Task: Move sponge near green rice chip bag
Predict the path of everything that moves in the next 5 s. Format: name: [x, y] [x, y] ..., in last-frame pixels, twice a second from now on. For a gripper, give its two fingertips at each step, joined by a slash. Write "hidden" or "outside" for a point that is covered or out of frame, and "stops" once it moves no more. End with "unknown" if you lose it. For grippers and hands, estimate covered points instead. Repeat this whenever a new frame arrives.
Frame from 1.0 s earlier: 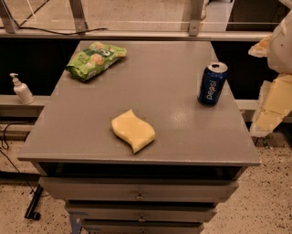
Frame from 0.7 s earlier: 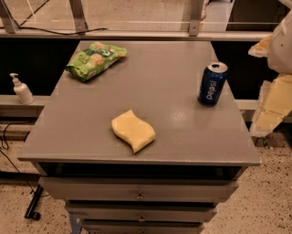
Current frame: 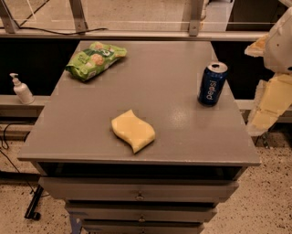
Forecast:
yellow sponge: [133, 131] [133, 131] [133, 131] [133, 131] [133, 131] [134, 123] [142, 118] [147, 99] [145, 92] [136, 78] [123, 73]
robot gripper with yellow fingers: [253, 133]/[245, 52] [218, 145]/[215, 68] [181, 160]/[182, 85] [157, 158]/[163, 92] [142, 150]/[151, 100] [143, 138]/[149, 113] [150, 131]/[155, 113] [156, 111]/[160, 96] [154, 104]/[158, 89] [144, 89]/[147, 77] [130, 83]/[133, 72]

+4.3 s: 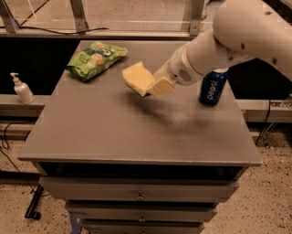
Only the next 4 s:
yellow sponge: [140, 79] [127, 75] [114, 70] [105, 66] [104, 64] [106, 70] stops
green rice chip bag: [95, 61] [94, 59] [93, 58] [91, 57] stops
robot gripper with yellow fingers: [148, 91]/[152, 78] [134, 85]/[138, 73] [120, 79]/[123, 69] [110, 75]/[112, 64] [109, 72]/[111, 62] [106, 82]/[111, 54] [115, 82]/[123, 44] [128, 76]/[140, 33] [142, 69]/[156, 22]

